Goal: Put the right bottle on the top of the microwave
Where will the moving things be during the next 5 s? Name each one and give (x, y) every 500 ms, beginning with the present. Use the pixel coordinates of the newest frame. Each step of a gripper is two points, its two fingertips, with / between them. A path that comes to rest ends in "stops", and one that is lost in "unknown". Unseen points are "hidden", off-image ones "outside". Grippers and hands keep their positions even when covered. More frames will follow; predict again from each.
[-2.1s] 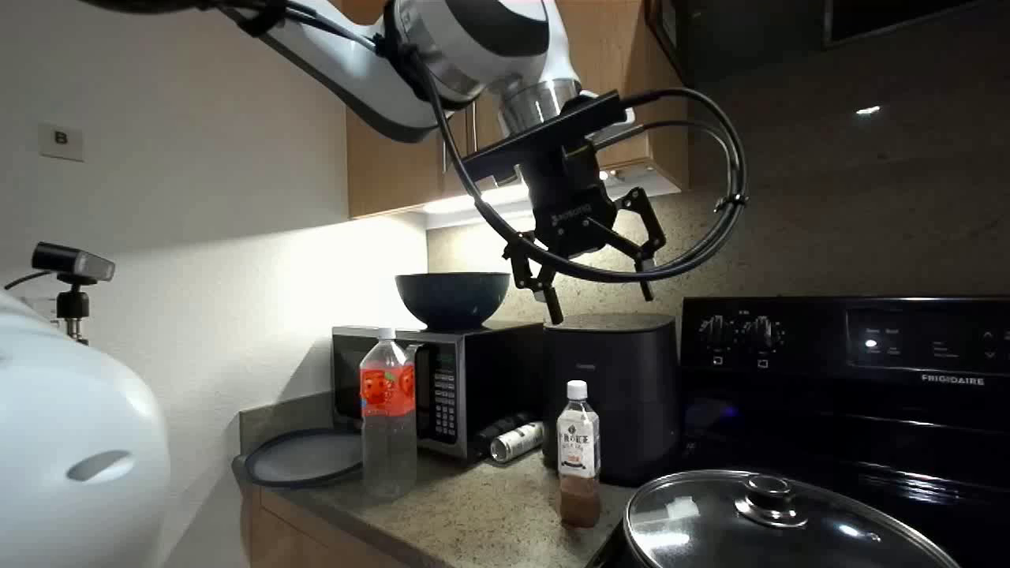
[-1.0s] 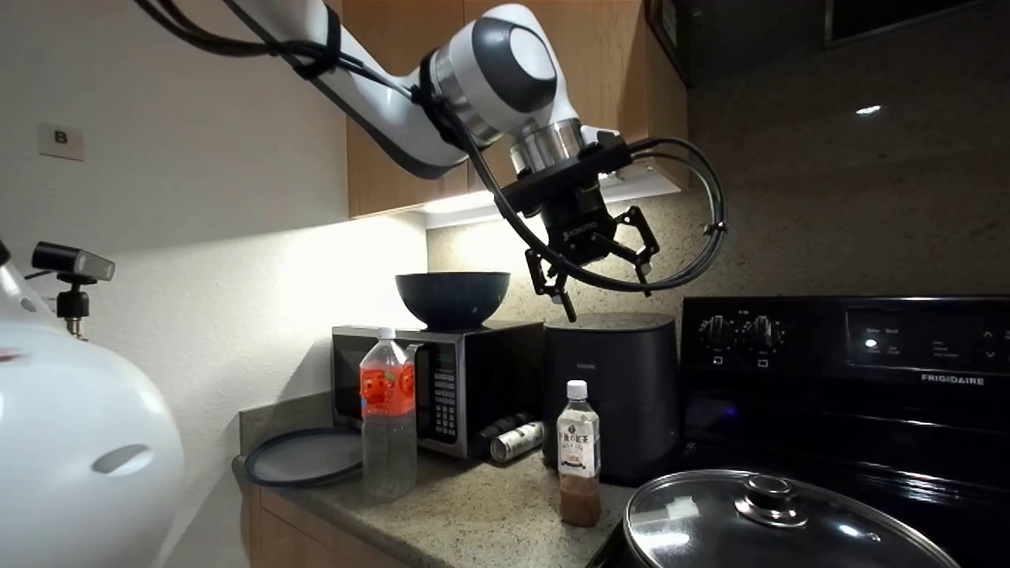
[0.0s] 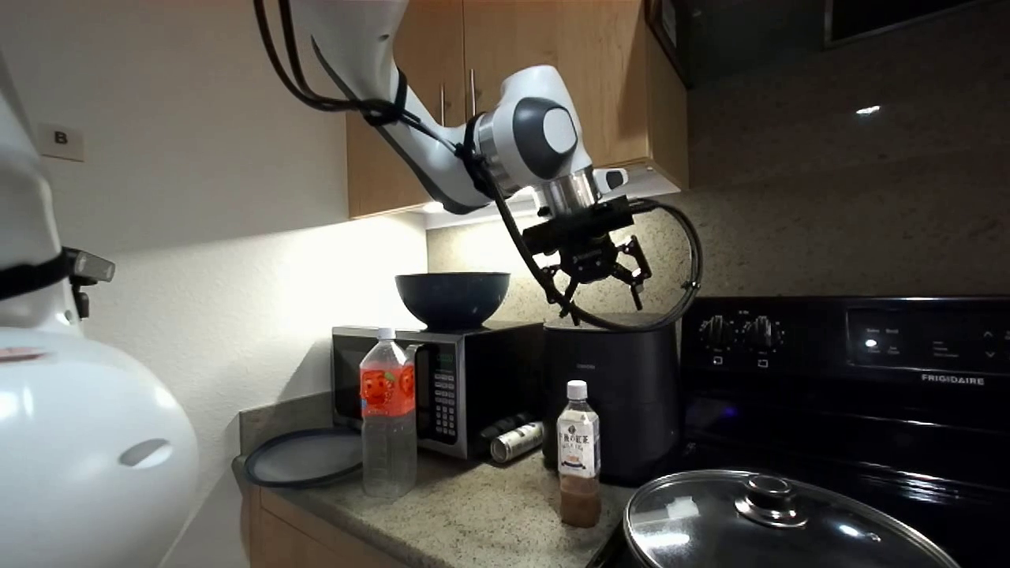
small bottle of brown tea with white label: (579, 454) (579, 454) (579, 454) (579, 454) (579, 454) (579, 454) (579, 454) (582, 454) (586, 454) (592, 422) (581, 351)
gripper: (639, 309)/(582, 323) (642, 346)/(585, 354) (609, 355)/(555, 355) (600, 382)/(548, 376) (605, 392)/(552, 384) (603, 389)/(551, 381) (609, 396)/(556, 386) (606, 409)/(571, 401) (605, 411)/(585, 406) (607, 386)/(586, 384) (585, 300)/(565, 303)

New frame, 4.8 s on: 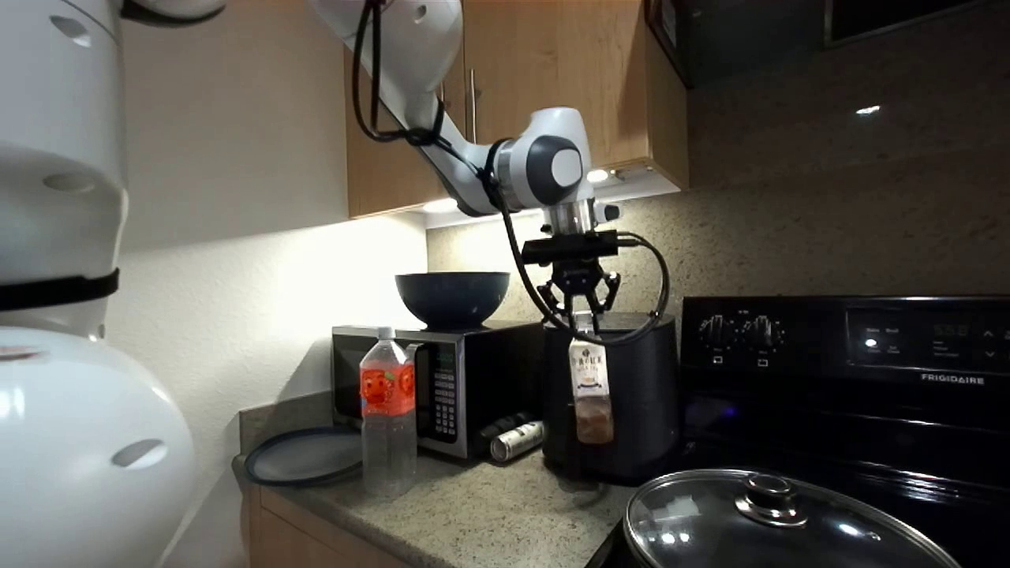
small bottle of brown tea with white label: (590, 382) (570, 308) (579, 297) (562, 292) (536, 365) (528, 408) (521, 451) stops
gripper: (597, 333)/(577, 334) (569, 257)/(551, 263) (575, 248)/(557, 255) (557, 222)/(540, 230) (548, 206)/(532, 214) (548, 212)/(532, 219) (554, 228)/(529, 240) (584, 287)/(542, 300) (580, 298)/(537, 311) (535, 317)/(491, 323) (541, 322)/(497, 327)

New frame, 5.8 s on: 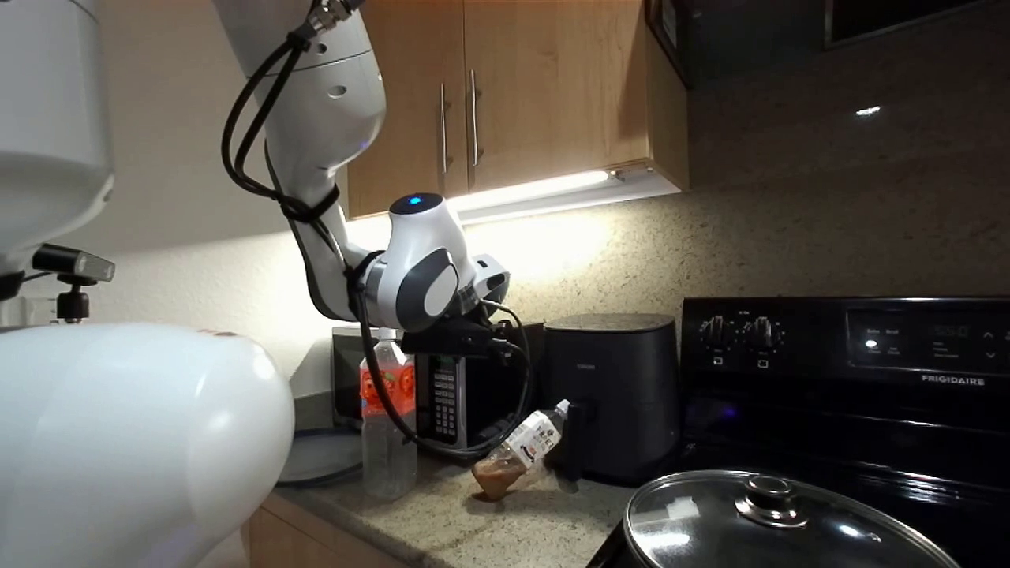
small bottle of brown tea with white label: (521, 451) (521, 451) (521, 451) (521, 451) (521, 451) (521, 451) (521, 451) (521, 451) (519, 452) (515, 460) (510, 473)
gripper: (504, 362)/(461, 360) (506, 380)/(467, 367) (508, 406)/(472, 387) (518, 412)/(482, 393) (527, 409)/(490, 391) (536, 411)/(501, 394) (538, 427)/(504, 407) (541, 445)/(509, 424) (527, 433)/(495, 412) (538, 450)/(506, 428) (545, 467)/(515, 442)

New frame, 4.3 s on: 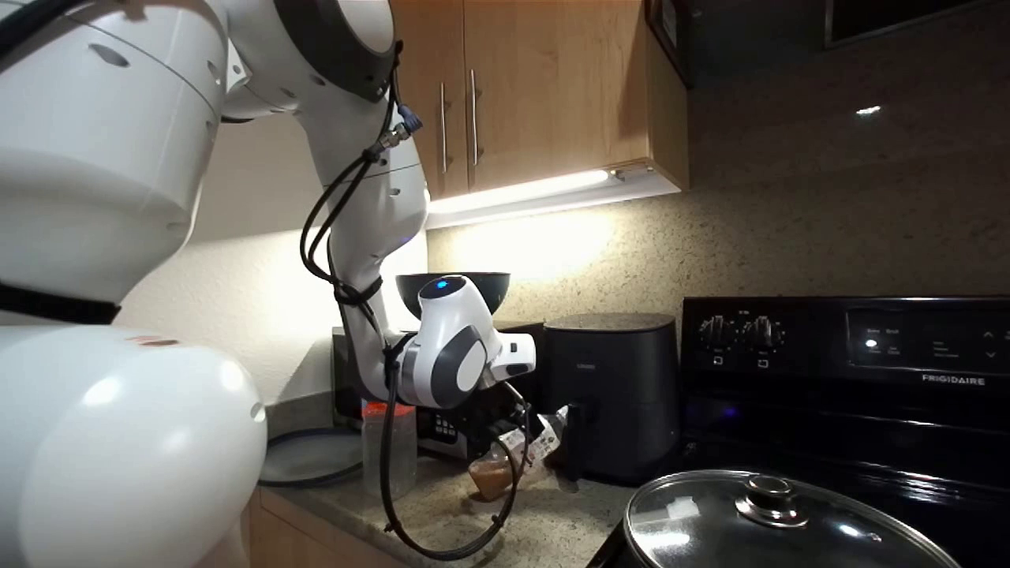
small bottle of brown tea with white label: (518, 453) (512, 468) (510, 473) (510, 473) (512, 476) (519, 481) (516, 468) (504, 419) (494, 374) (493, 355) (484, 284)
gripper: (532, 441)/(501, 420) (544, 458)/(512, 435) (531, 476)/(505, 448) (526, 481)/(502, 451) (530, 489)/(508, 458) (537, 501)/(521, 477) (534, 492)/(520, 476) (513, 435)/(496, 427) (512, 366)/(493, 363) (513, 359)/(494, 357) (504, 271)/(486, 272)

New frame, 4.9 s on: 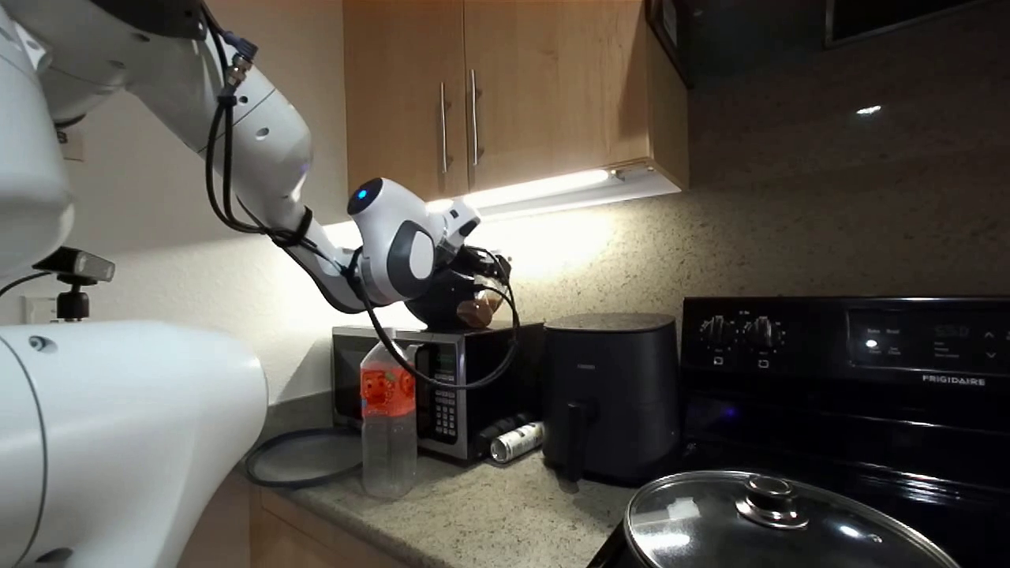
small bottle of brown tea with white label: (486, 290) (467, 240) (463, 259) (464, 264) (466, 258) (463, 252) (455, 248) (448, 245) (464, 252) (476, 261) (472, 275)
dark blue bowl: (453, 300) (453, 300) (451, 300) (446, 299) (440, 299) (436, 299) (432, 299) (429, 300) (422, 299) (416, 299) (413, 300)
gripper: (507, 282)/(489, 283) (486, 233)/(469, 235) (483, 256)/(466, 259) (478, 269)/(461, 270) (485, 266)/(469, 267) (477, 260)/(462, 264) (477, 267)/(462, 271) (458, 246)/(445, 253) (482, 247)/(469, 253) (492, 250)/(478, 255) (485, 269)/(471, 271)

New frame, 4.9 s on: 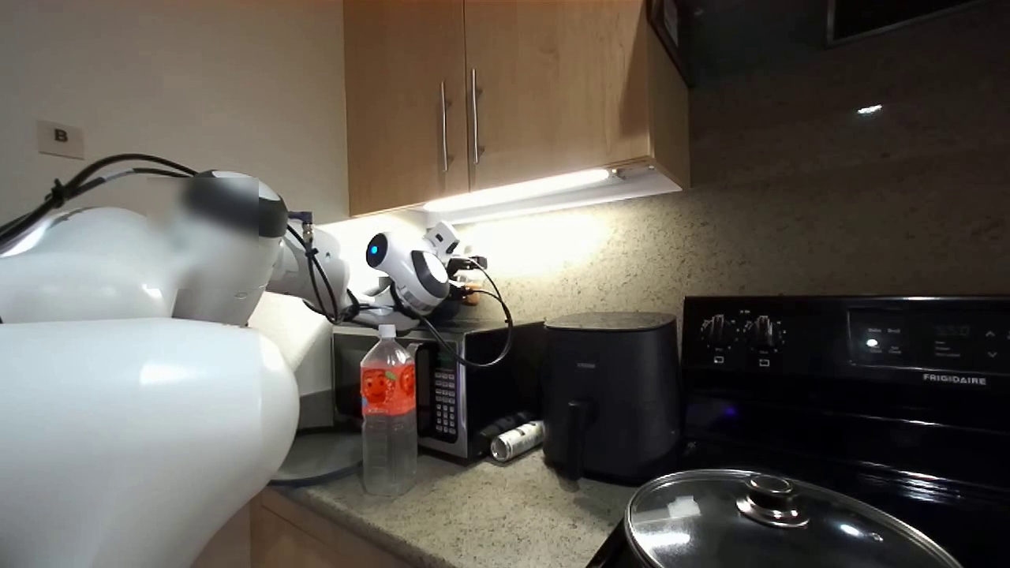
gripper: (486, 267)/(472, 268) (485, 268)/(471, 269) (487, 272)/(468, 272) (491, 268)/(464, 267) (491, 268)/(464, 268) (491, 268)/(464, 268) (488, 266)/(463, 267) (482, 263)/(457, 266) (470, 270)/(447, 273) (474, 265)/(451, 270) (489, 223)/(468, 233)

